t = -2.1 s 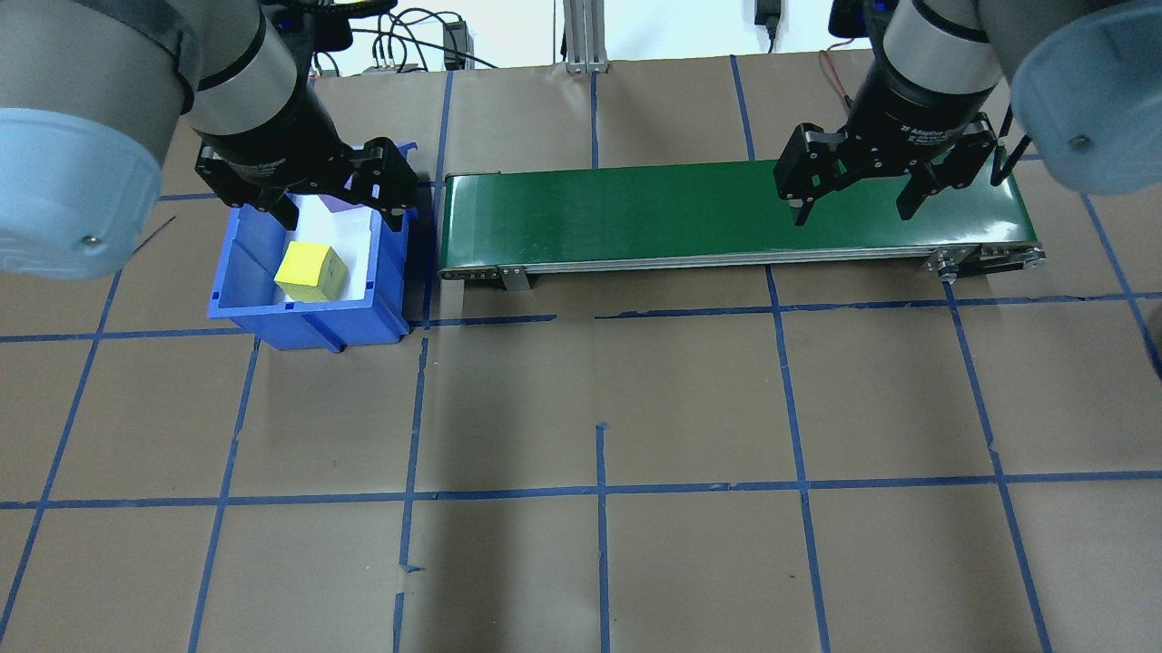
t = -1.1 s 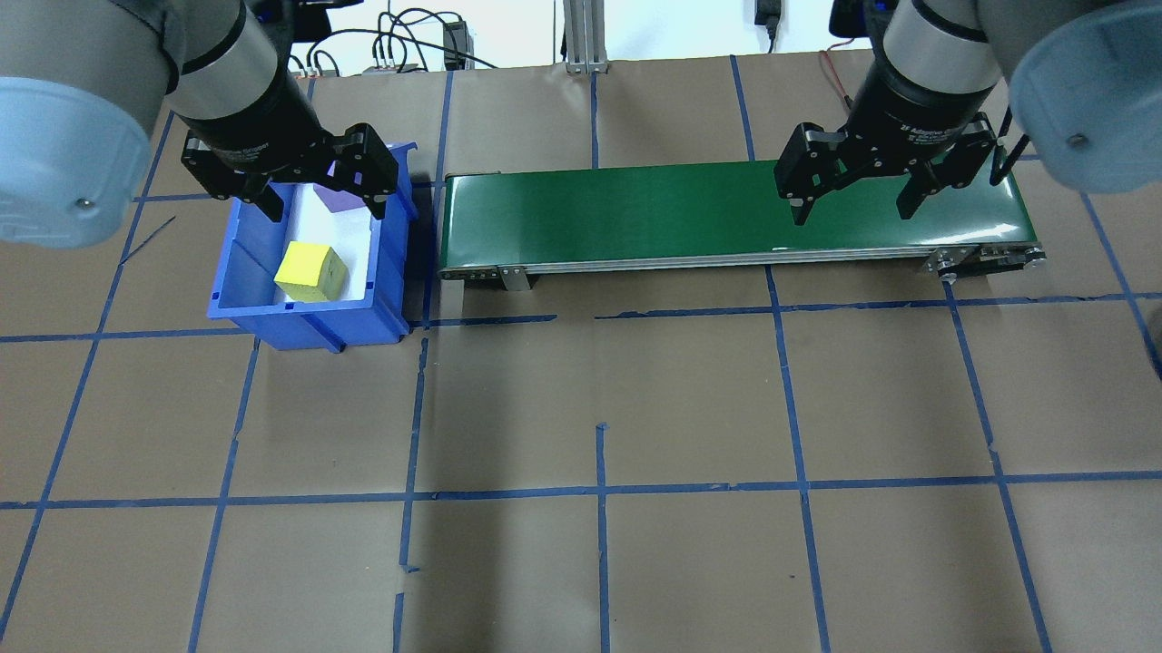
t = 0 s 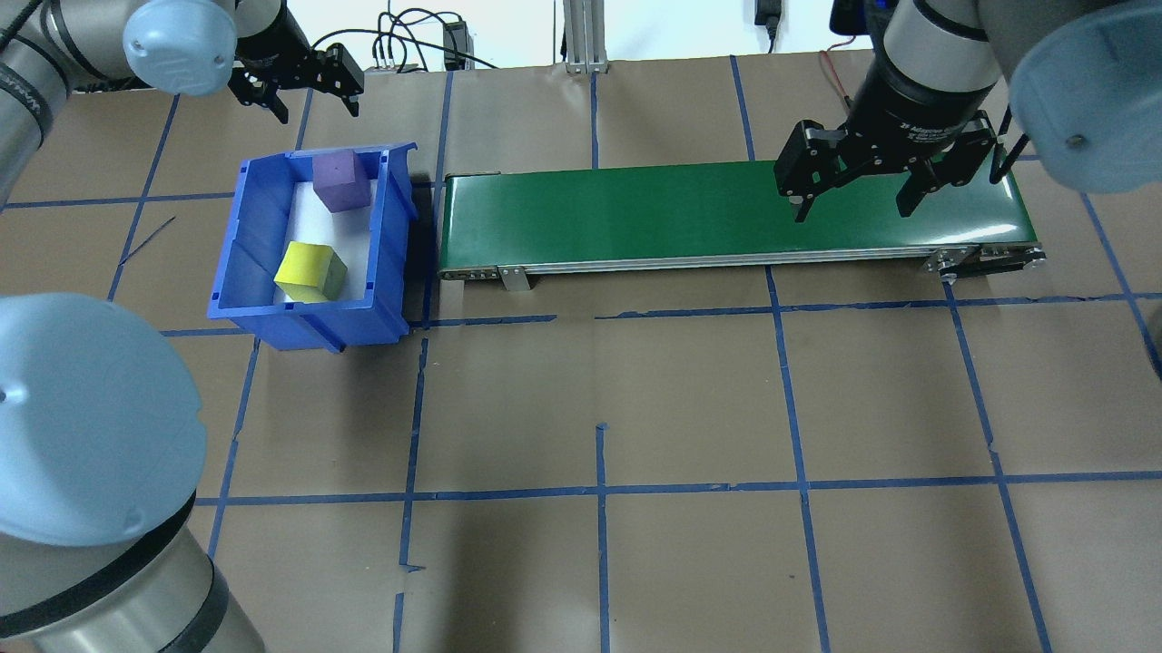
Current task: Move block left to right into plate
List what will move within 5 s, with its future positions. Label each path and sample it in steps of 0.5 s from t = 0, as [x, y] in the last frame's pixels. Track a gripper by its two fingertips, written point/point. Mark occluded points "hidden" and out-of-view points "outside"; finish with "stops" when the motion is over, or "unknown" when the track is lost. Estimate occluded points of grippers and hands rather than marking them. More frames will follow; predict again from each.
purple block: [340, 180] [340, 180] [340, 180] [343, 181] [310, 140] [392, 143] [492, 195] [525, 208] [552, 205] [576, 205] [601, 203]
left gripper: [285, 122]/[356, 114] [299, 152]/[366, 146] [306, 170]/[373, 168] [312, 174]/[372, 174] [276, 130]/[342, 133] [359, 130]/[426, 140] [459, 182]/[522, 191] [474, 190]/[542, 196] [393, 151]/[469, 153] [278, 182]/[349, 183] [287, 221]/[338, 247]

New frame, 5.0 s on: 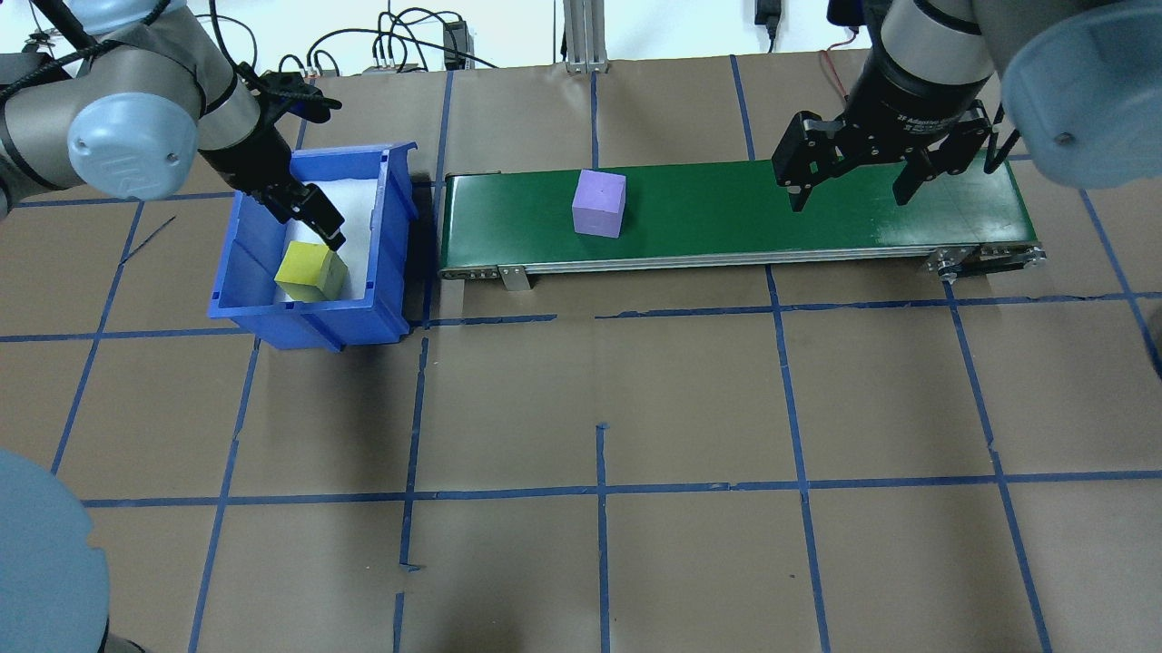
purple block: [599, 203] [624, 202] [649, 201] [674, 199] [699, 198] [726, 197] [750, 196] [777, 194] [801, 192] [824, 192] [849, 190]
yellow block: [310, 272] [310, 272] [310, 272] [310, 272] [310, 272] [307, 270] [302, 252] [313, 192] [415, 167] [471, 183] [497, 198]
left gripper: [287, 219]/[340, 245] [284, 235]/[329, 268] [286, 240]/[330, 274] [288, 244]/[332, 277] [290, 249]/[337, 284] [288, 247]/[334, 282] [279, 225]/[329, 256] [280, 168]/[340, 190] [382, 145]/[442, 162] [439, 163]/[496, 177] [463, 178]/[522, 192]
right gripper: [797, 209]/[901, 203] [797, 209]/[901, 203] [797, 209]/[901, 203] [802, 203]/[904, 198] [830, 180]/[925, 177] [905, 156]/[985, 172] [970, 145]/[1041, 168] [947, 155]/[1010, 182] [942, 161]/[1002, 190] stops

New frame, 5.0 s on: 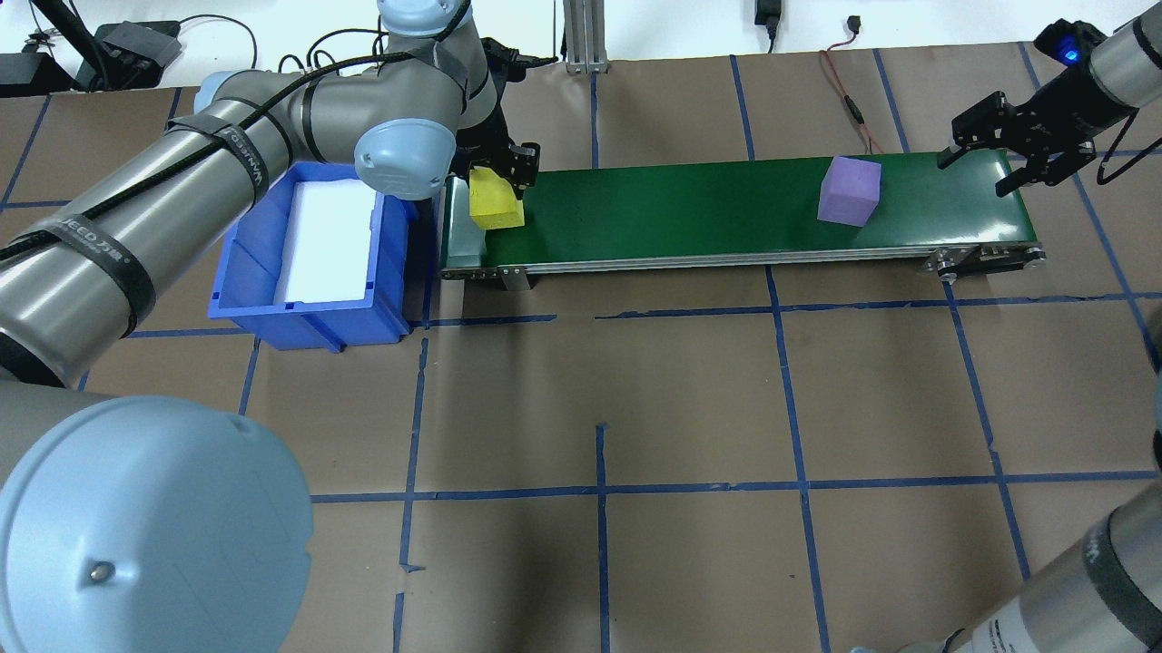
purple block: [848, 190] [872, 189] [899, 189] [923, 187] [948, 187] [965, 185] [986, 185] [1028, 214] [1148, 248] hidden hidden
yellow block: [496, 198] [516, 203] [541, 201] [564, 200] [588, 198] [613, 198] [635, 196] [659, 196] [682, 194] [707, 194] [731, 192]
left gripper: [463, 178]/[521, 192] [452, 175]/[526, 185] [391, 157]/[476, 167] [266, 224]/[367, 223] [257, 236]/[360, 238] stops
right gripper: [941, 165]/[999, 194] [941, 162]/[999, 193] [942, 158]/[1002, 189] [941, 154]/[1000, 187] [936, 159]/[994, 190] [934, 162]/[999, 188] [957, 172]/[1022, 182] [1004, 203]/[1066, 203] [1135, 235]/[1160, 239] outside outside

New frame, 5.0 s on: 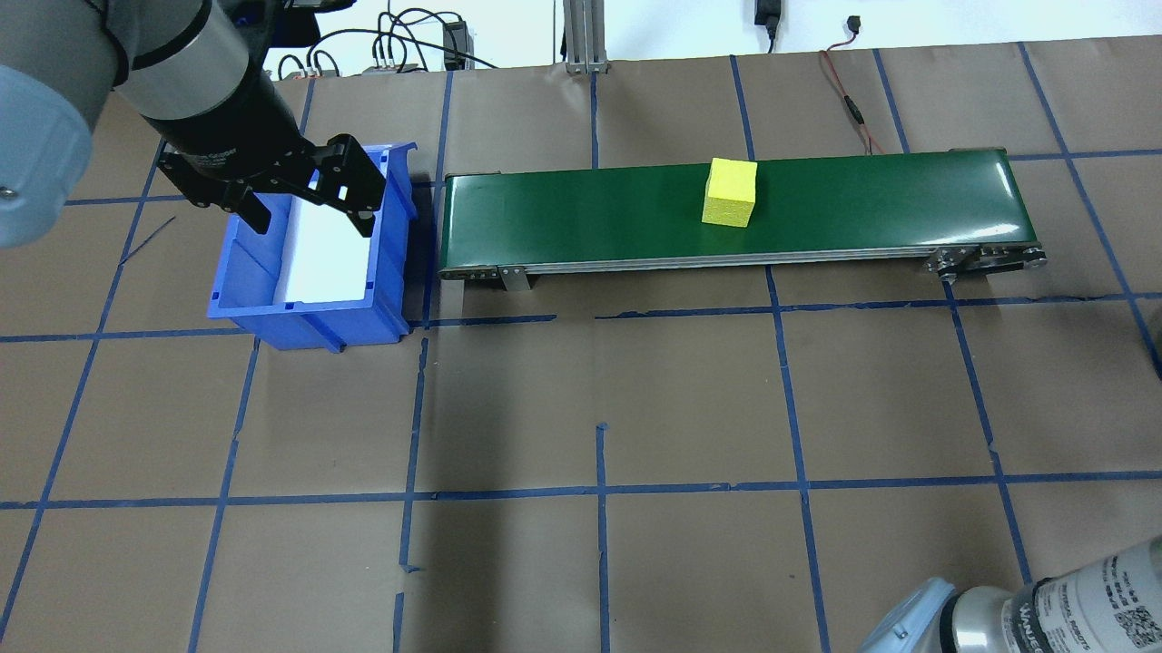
yellow block: [730, 192] [755, 190] [781, 190] [805, 189] [831, 188] [856, 187] [881, 185] [907, 184] [931, 184] [969, 188] [1026, 192]
right gripper: outside outside outside [1013, 152]/[1087, 166] [940, 139]/[1005, 166] [917, 147]/[977, 173] [905, 139]/[963, 164] [901, 144]/[956, 171] [902, 158]/[964, 178] [937, 180]/[1004, 185] [998, 196]/[1061, 187]

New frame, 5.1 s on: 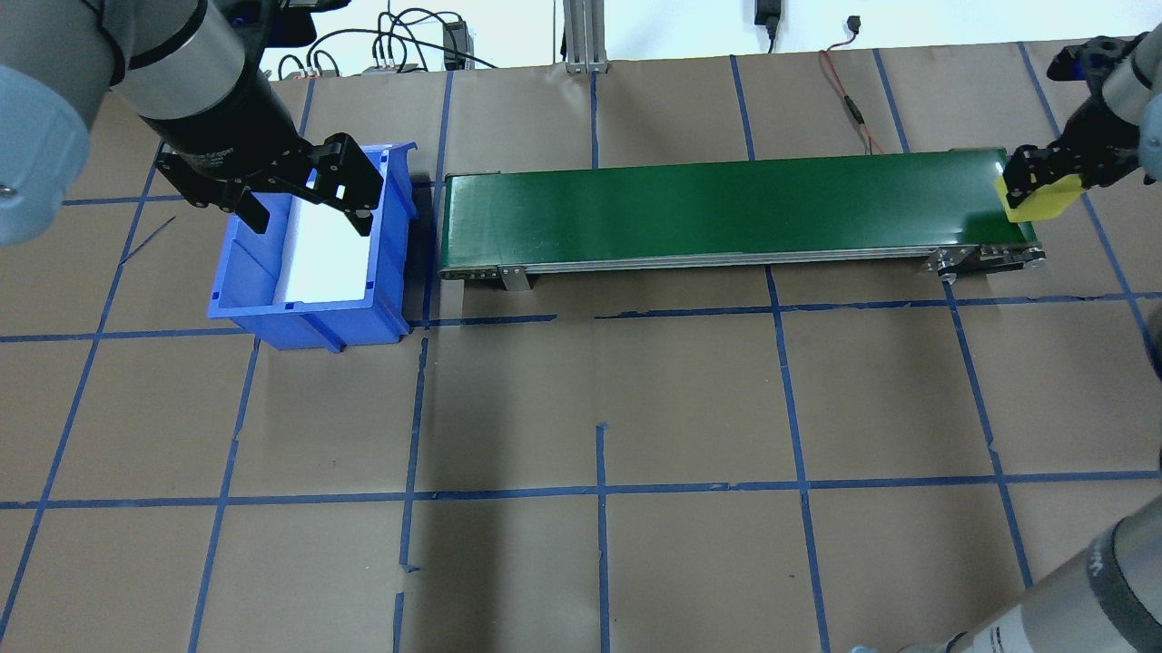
yellow block: [1039, 192] [1158, 288] hidden hidden hidden hidden hidden hidden hidden hidden hidden
right gripper: [1011, 200]/[1073, 187] [1153, 298]/[1160, 290] outside outside outside outside outside [1023, 270]/[1114, 275] [1078, 299]/[1160, 301] outside outside

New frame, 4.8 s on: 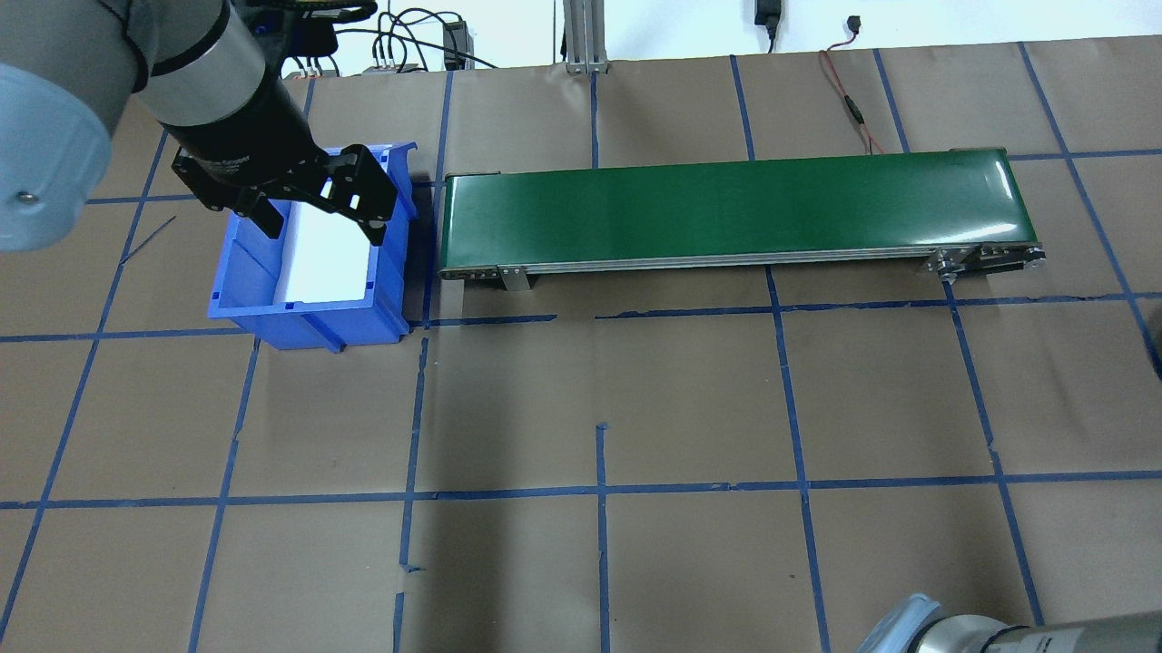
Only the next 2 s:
right gripper: outside [1115, 281]/[1160, 285] [932, 212]/[1029, 214] [794, 189]/[902, 201] [810, 201]/[924, 208]

